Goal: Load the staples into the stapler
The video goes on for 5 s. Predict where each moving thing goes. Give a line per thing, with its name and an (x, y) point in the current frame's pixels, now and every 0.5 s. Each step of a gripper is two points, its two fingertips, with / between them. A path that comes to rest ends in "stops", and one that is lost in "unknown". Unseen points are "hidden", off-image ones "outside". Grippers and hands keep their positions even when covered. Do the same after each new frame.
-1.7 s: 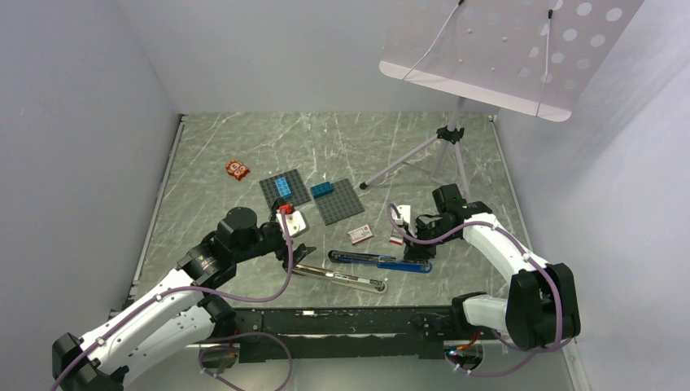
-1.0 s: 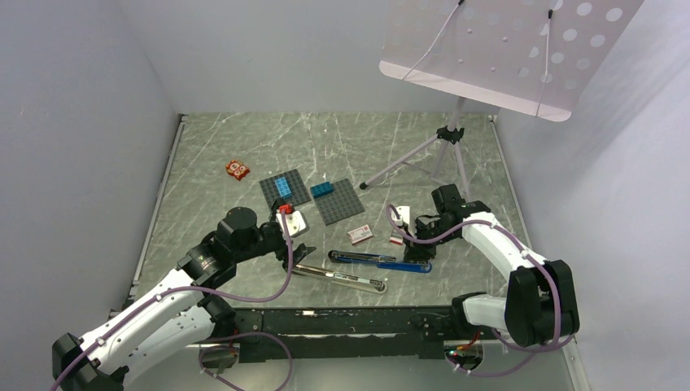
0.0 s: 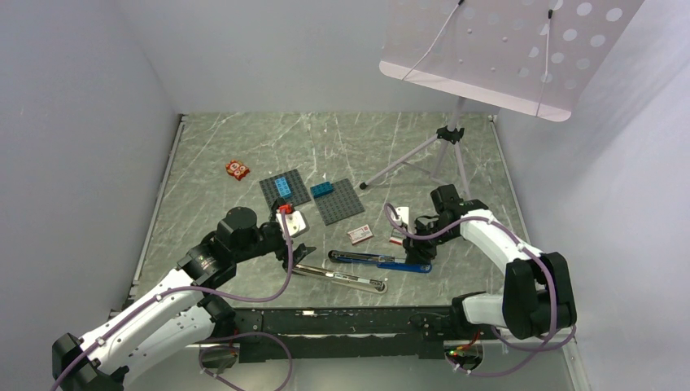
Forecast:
robot's left gripper: (302, 217)/(315, 246) (307, 223)/(318, 254) (311, 243)/(310, 278) (299, 262)/(295, 286) (295, 261)/(292, 280) (297, 264)/(296, 272) (295, 265)/(294, 273) (297, 264)/(297, 273) (298, 264)/(297, 273) (299, 266)/(299, 275) (303, 265)/(305, 273)
robot's right gripper: (406, 263)/(406, 253) (399, 261)/(398, 230) (388, 295)/(375, 263) (389, 293)/(375, 262) (391, 293)/(377, 261) (392, 292)/(378, 261) (389, 286)/(379, 259) (386, 283)/(380, 265) (386, 280)/(381, 266) (384, 276)/(382, 269) (384, 274)/(382, 269)

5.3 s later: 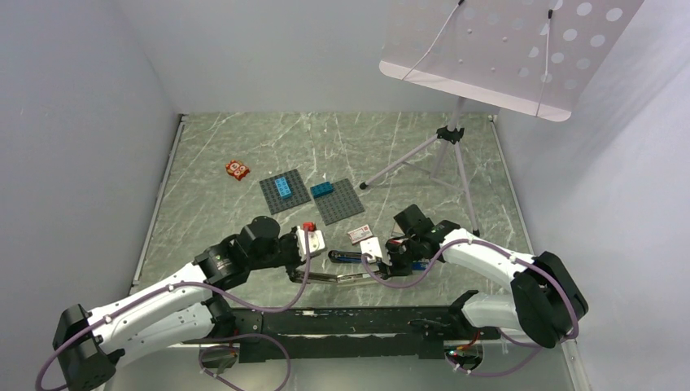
beige and black stapler: (337, 278) (334, 282) (336, 283) (349, 281) (358, 283) (360, 284) (364, 281) (369, 278) (374, 276) (381, 275) (381, 274)
robot's left gripper: (320, 252)/(320, 252) (313, 238)/(317, 248) (296, 254)/(315, 276) (315, 269)/(329, 297) (312, 272)/(325, 299) (319, 278)/(328, 297) (328, 287)/(330, 294) (339, 274)/(341, 282) (345, 273)/(347, 282) (391, 249)/(394, 258) (396, 247)/(399, 254)
robot's right gripper: (382, 277)/(381, 271) (382, 277)/(380, 272) (382, 276)/(381, 271) (402, 275)/(401, 270) (412, 277)/(410, 272) (411, 278)/(410, 273) (414, 276)/(412, 271) (419, 275)/(417, 270) (425, 272)/(424, 267) (407, 275)/(405, 270) (403, 275)/(401, 270)

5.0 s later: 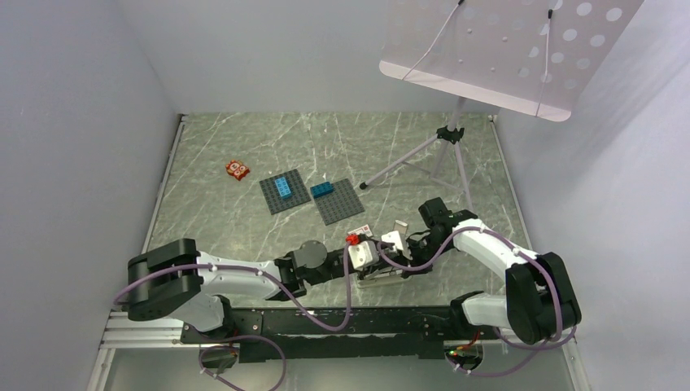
beige and black stapler: (381, 274) (380, 274) (379, 274) (379, 274) (379, 273) (378, 272) (372, 273) (364, 274) (357, 275) stops
robot's left gripper: (396, 247)/(398, 254) (380, 263)/(380, 263) (365, 272)/(367, 282) (378, 262)/(381, 278) (376, 265)/(378, 277) (374, 273)/(375, 280) (364, 278)/(365, 285) (342, 283)/(344, 289) (343, 283)/(346, 289) (348, 281)/(351, 287) (349, 281)/(351, 288)
robot's right gripper: (402, 275)/(401, 270) (401, 274)/(400, 269) (401, 273)/(400, 269) (402, 274)/(401, 269) (402, 274)/(401, 269) (405, 277)/(403, 267) (414, 279)/(411, 259) (414, 273)/(412, 249) (385, 288)/(372, 258) (371, 279)/(366, 266) (371, 277)/(367, 268)

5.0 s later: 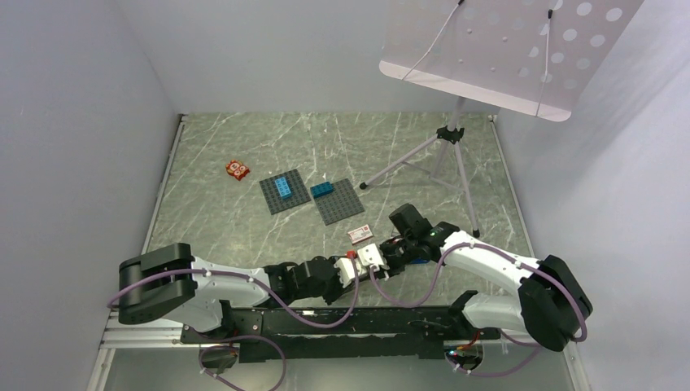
beige and black stapler: (357, 275) (357, 274) (351, 275) (318, 270) (301, 258) (295, 241) stops
robot's left gripper: (349, 281)/(351, 288) (350, 281)/(353, 288) (347, 282)/(350, 288) (316, 280)/(322, 283) (295, 249)/(301, 249) (281, 232)/(309, 233) (300, 236)/(321, 255) (316, 251)/(328, 279) (329, 255)/(337, 283) (336, 269)/(339, 281) (344, 265)/(345, 272)
robot's right gripper: (371, 277)/(367, 269) (373, 277)/(369, 267) (397, 258)/(394, 228) (406, 256)/(406, 225) (411, 258)/(412, 225) (420, 265)/(419, 235) (416, 266)/(414, 250) (416, 260)/(415, 256) stops

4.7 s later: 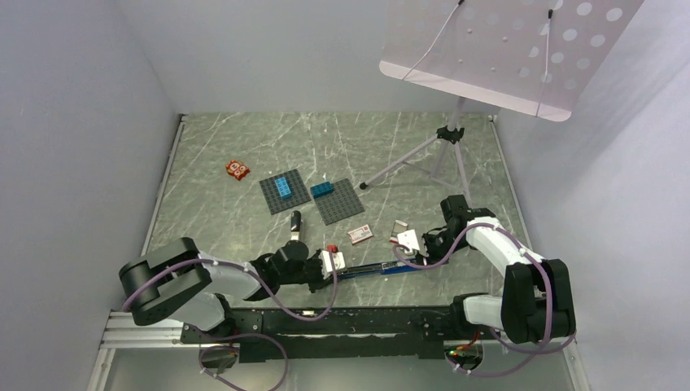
blue and black stapler: (373, 270) (388, 264) (399, 260) (390, 265) (382, 270) stops
robot's left gripper: (339, 273)/(340, 278) (373, 250)/(374, 258) (400, 241)/(401, 249) (410, 253)/(410, 261) (410, 259)/(411, 266) (410, 249)/(415, 269) (339, 232)/(358, 254) (295, 228)/(322, 244) (275, 231)/(303, 240) (256, 210)/(287, 217) (249, 213)/(281, 221)
robot's right gripper: (418, 265)/(417, 260) (415, 265)/(414, 260) (414, 264)/(414, 260) (410, 267)/(409, 261) (414, 269)/(412, 258) (415, 269)/(412, 248) (401, 272)/(397, 253) (400, 270)/(398, 260) (401, 246)/(403, 214) (413, 202)/(435, 180) (418, 187)/(444, 175)

